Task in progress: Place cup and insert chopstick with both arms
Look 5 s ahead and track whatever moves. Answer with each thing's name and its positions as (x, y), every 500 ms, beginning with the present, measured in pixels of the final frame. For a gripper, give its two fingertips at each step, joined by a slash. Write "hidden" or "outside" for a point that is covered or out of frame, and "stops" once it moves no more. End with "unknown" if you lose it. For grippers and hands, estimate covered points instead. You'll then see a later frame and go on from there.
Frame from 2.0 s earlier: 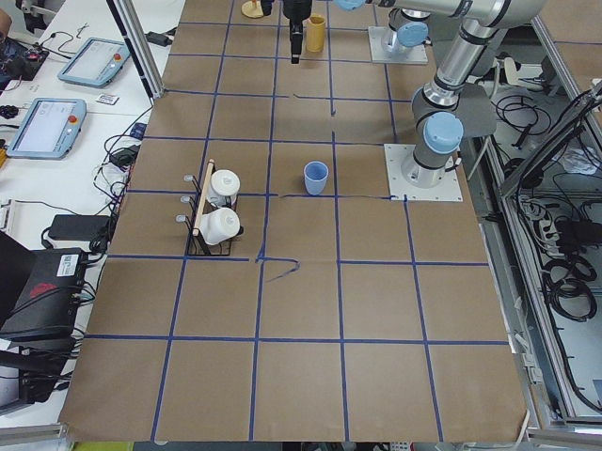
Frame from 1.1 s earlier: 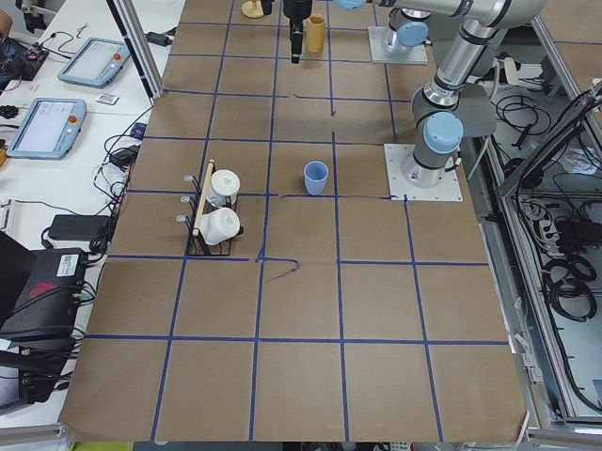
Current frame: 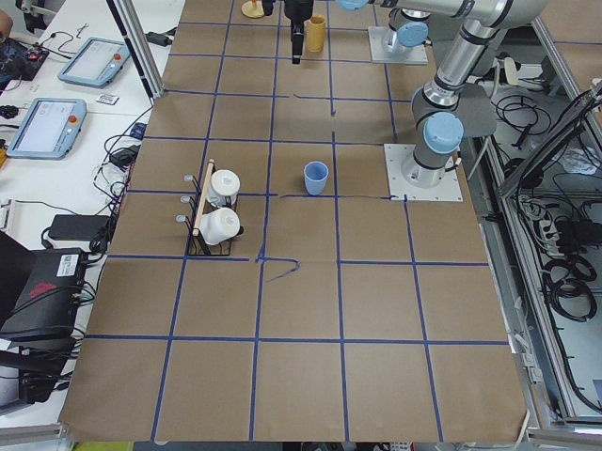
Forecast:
robot's left gripper: (296, 65)/(295, 46) (296, 66)/(296, 47) (296, 66)/(296, 47) (296, 66)/(296, 47) (296, 66)/(295, 48) (295, 70)/(296, 51) (301, 96)/(303, 76) (310, 132)/(312, 114) (308, 154)/(311, 136) (314, 169)/(316, 151) (318, 169)/(318, 160)
robot's right gripper: outside outside outside outside (301, 6)/outside (307, 17)/(300, 3) (312, 19)/(303, 4) (313, 20)/(305, 7) (310, 20)/(303, 10) stops

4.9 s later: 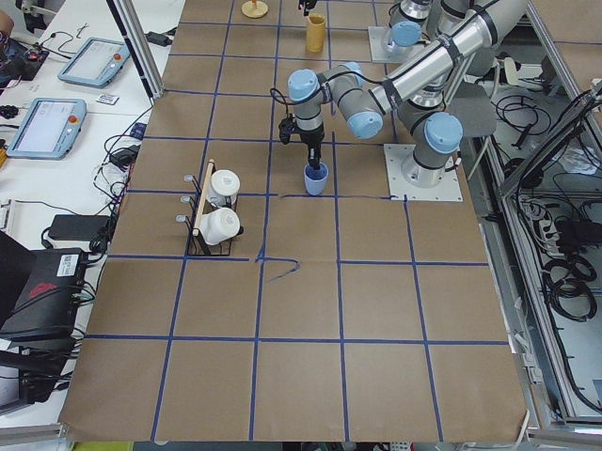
light blue cup: (316, 178) (311, 173) (304, 161) (294, 133) (284, 107) (281, 97) (279, 86) stops
pink chopstick: hidden hidden (309, 24) hidden hidden hidden hidden hidden hidden hidden (267, 19)
robot's left gripper: (317, 170)/(318, 157) (317, 166)/(317, 165) (305, 153)/(305, 152) (291, 122)/(291, 121) (281, 97)/(280, 96) (269, 78)/(268, 77) (270, 71)/(270, 71) (276, 75)/(275, 74) (276, 75)/(269, 67) (270, 70)/(266, 53) (281, 58)/(282, 38)
robot's right gripper: (307, 18)/(302, 12) (305, 15)/(302, 12) (304, 13)/(303, 12) (302, 8)/(301, 7) outside outside outside outside outside outside outside

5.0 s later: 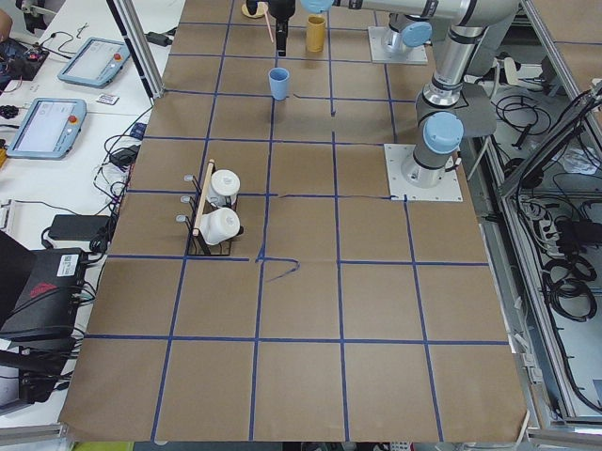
pink chopstick: (267, 19) (266, 33) (266, 46) (268, 57) (270, 67) stops
robot's right gripper: outside (258, 13)/(257, 12) (261, 25)/(260, 24) (263, 40)/(262, 39) (265, 49)/(264, 48) (266, 52)/(265, 51) (269, 55)/(267, 52) (267, 50)/(262, 42) (266, 29)/(262, 17) (271, 11)/outside (279, 4)/outside

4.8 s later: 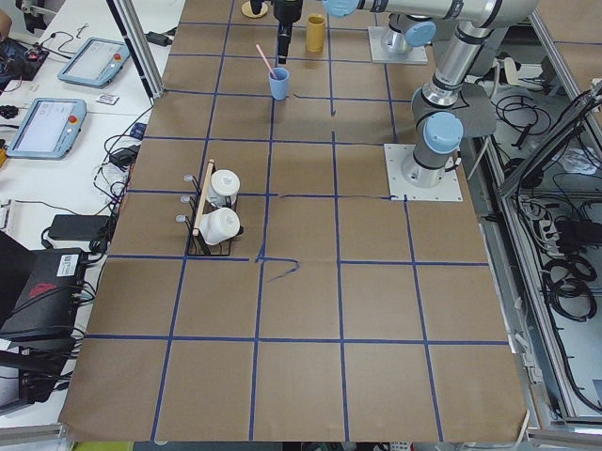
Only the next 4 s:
robot's right gripper: (275, 7)/outside outside outside outside stops

